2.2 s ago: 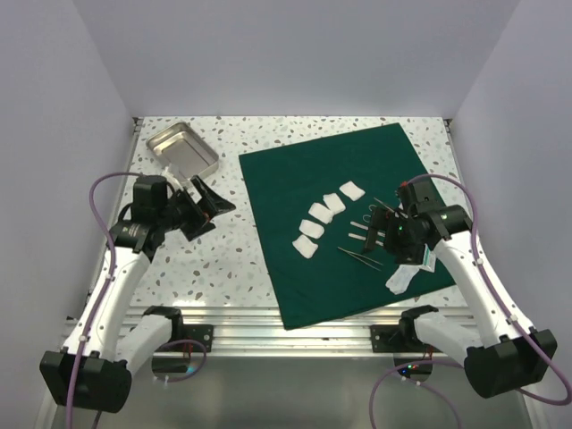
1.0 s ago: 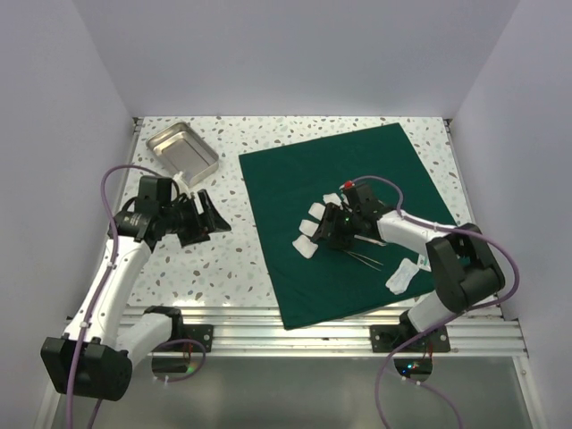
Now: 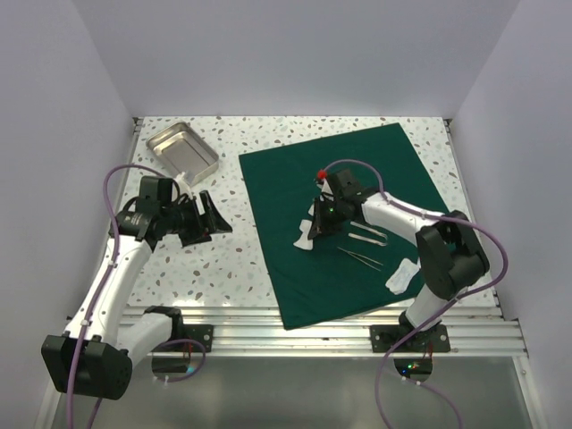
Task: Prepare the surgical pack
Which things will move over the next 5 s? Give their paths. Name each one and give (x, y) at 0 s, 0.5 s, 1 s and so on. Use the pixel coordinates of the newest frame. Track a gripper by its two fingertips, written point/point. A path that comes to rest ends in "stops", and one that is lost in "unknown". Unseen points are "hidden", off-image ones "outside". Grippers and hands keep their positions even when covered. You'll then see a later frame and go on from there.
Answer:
white gauze pad: (304, 241) (301, 236) (302, 227) (305, 222) (307, 226) (309, 228) (310, 229) (310, 229) (310, 229) (310, 229) (308, 221)
robot's right gripper: (310, 237)/(310, 237) (306, 233)/(306, 233) (311, 219)/(311, 219) (311, 217)/(311, 217) (313, 223)/(313, 223) (315, 227)/(315, 227) (317, 225)/(318, 225) (316, 221)/(329, 222) (314, 227)/(327, 228) (315, 227)/(323, 229) (318, 229)/(318, 229)

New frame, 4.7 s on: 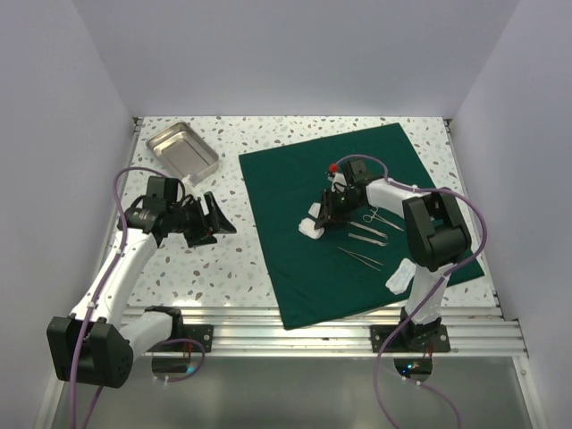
white gauze pad: (310, 229) (305, 213) (306, 209) (312, 211) (315, 211) (318, 212) stops
white gauze pad: (311, 229) (307, 212) (307, 209) (312, 211) (315, 211) (318, 212) stops
robot's right gripper: (315, 228)/(321, 229) (312, 215)/(312, 215) (311, 206)/(311, 206) (318, 207)/(318, 207) (321, 209)/(321, 209) (327, 210)/(327, 210) (329, 215)/(329, 215) (329, 215)/(329, 215) (328, 213)/(332, 214) (326, 212)/(338, 215) (323, 212)/(335, 216)

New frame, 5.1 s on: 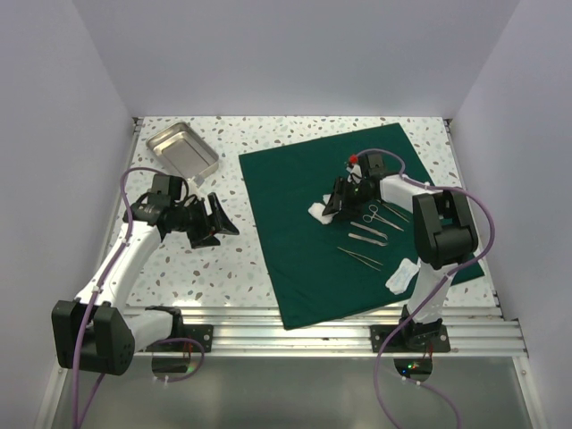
white gauze pad: (320, 213) (320, 213) (320, 213) (319, 214) (310, 206) (285, 190) (283, 195) (278, 203) (274, 200) (233, 165) (193, 158)
white gauze pad: (321, 213) (321, 213) (321, 213) (320, 214) (311, 206) (286, 190) (283, 195) (279, 203) (275, 200) (234, 165) (193, 158)
white gauze pad: (321, 213) (321, 213) (321, 213) (320, 214) (311, 206) (286, 191) (283, 196) (279, 204) (275, 201) (234, 166) (193, 158)
robot's left gripper: (221, 241)/(238, 231) (221, 241)/(238, 231) (221, 241)/(238, 231) (221, 241)/(238, 231) (238, 229)/(251, 213) (267, 219)/(272, 195) (277, 220)/(280, 195) (281, 209)/(282, 192) (277, 198)/(277, 198) (233, 162)/(233, 162) (192, 155)/(192, 155)
robot's right gripper: (324, 214)/(335, 218) (323, 214)/(333, 218) (325, 215)/(331, 218) (326, 220)/(326, 220) (315, 206)/(315, 206) (292, 191)/(292, 191) (286, 197)/(286, 197) (285, 204)/(285, 204) (280, 201)/(292, 210) (300, 218)/(321, 220) (323, 221)/(344, 223)

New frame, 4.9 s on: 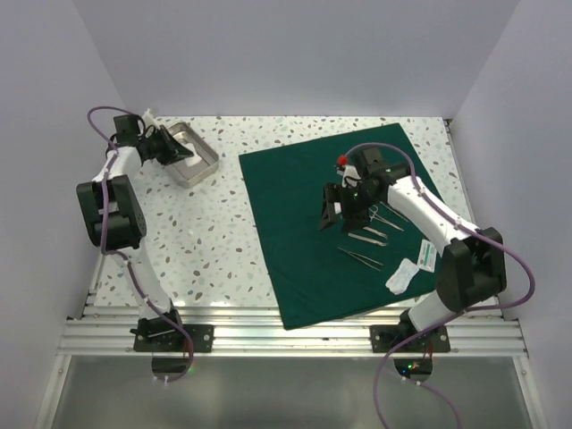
white gauze pad: (334, 204) (334, 204) (334, 204) (334, 204) (334, 204) (334, 204) (334, 204) (334, 204) (333, 203) (340, 194) (346, 186)
robot's left gripper: (193, 154)/(193, 154) (197, 160)/(197, 160) (201, 162)/(202, 161) (197, 162)/(203, 151) (192, 170)/(202, 158) (200, 156)/(214, 146) (219, 202)/(234, 194) (224, 204)/(238, 197) (227, 205)/(240, 197) stops
robot's right gripper: (319, 229)/(341, 230) (323, 215)/(344, 219) (323, 214)/(344, 218) (322, 213)/(343, 218) (322, 212)/(343, 216) (334, 202)/(348, 209) (336, 205)/(347, 211) (334, 204)/(344, 209) (342, 204)/(342, 204) (347, 193)/(347, 193) (350, 184)/(350, 184)

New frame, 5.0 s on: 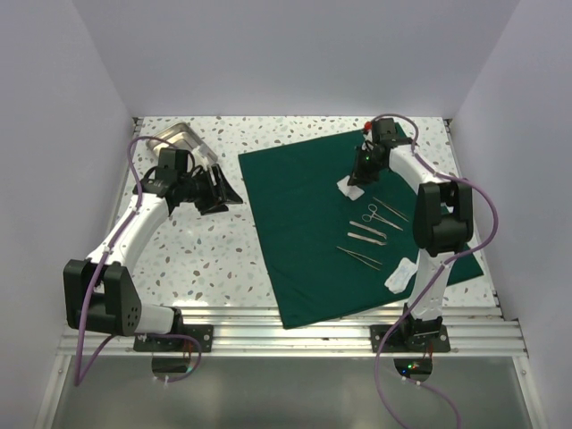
white gauze pad: (346, 186) (347, 187) (348, 188) (349, 189) (349, 189) (349, 189) (342, 187) (324, 182) (307, 177) (301, 180) (281, 178)
white gauze pad: (352, 190) (352, 190) (352, 190) (352, 190) (352, 190) (351, 190) (344, 188) (325, 182) (309, 178) (303, 180) (282, 178)
robot's left gripper: (229, 208)/(242, 200) (229, 208)/(242, 201) (230, 209)/(243, 201) (230, 210)/(243, 202) (231, 210)/(244, 202) (231, 210)/(244, 202) (234, 212)/(247, 204) (256, 211)/(266, 196) (286, 191)/(290, 167) (299, 193)/(302, 171) (299, 177)/(299, 177)
robot's right gripper: (350, 184)/(350, 184) (354, 189)/(354, 189) (356, 189)/(356, 189) (353, 188)/(367, 192) (353, 189)/(368, 194) (352, 190)/(362, 194) (356, 193)/(356, 193) (339, 174)/(339, 174) (316, 178)/(316, 178) (310, 180)/(310, 180) (301, 184)/(305, 187)

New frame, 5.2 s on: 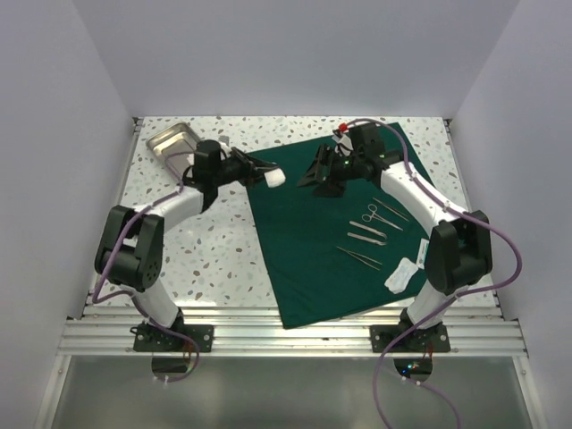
white gauze pad: (274, 177) (210, 154) (198, 162) (198, 163) (199, 161) (197, 160) (197, 160) hidden hidden (197, 160) (197, 160)
white gauze pad: (275, 178) (211, 155) (199, 163) (199, 163) (200, 161) (198, 161) (198, 161) hidden hidden (198, 161) (198, 161)
robot's left gripper: (276, 166)/(276, 166) (201, 147)/(201, 147) (197, 158)/(197, 158) (200, 155)/(200, 155) (201, 153)/(202, 152) (195, 156)/(202, 148) (186, 154)/(201, 138) (165, 126)/(187, 110) (242, 202)/(271, 201) (253, 230)/(278, 231) (262, 230)/(283, 231)
robot's right gripper: (299, 185)/(312, 193) (311, 205)/(328, 210) (319, 208)/(335, 213) (322, 211)/(338, 216) (323, 210)/(339, 216) (323, 212)/(339, 218) (323, 216)/(339, 222) (337, 214)/(351, 219) (391, 236)/(404, 244) (424, 240)/(444, 253) (419, 238)/(444, 252)

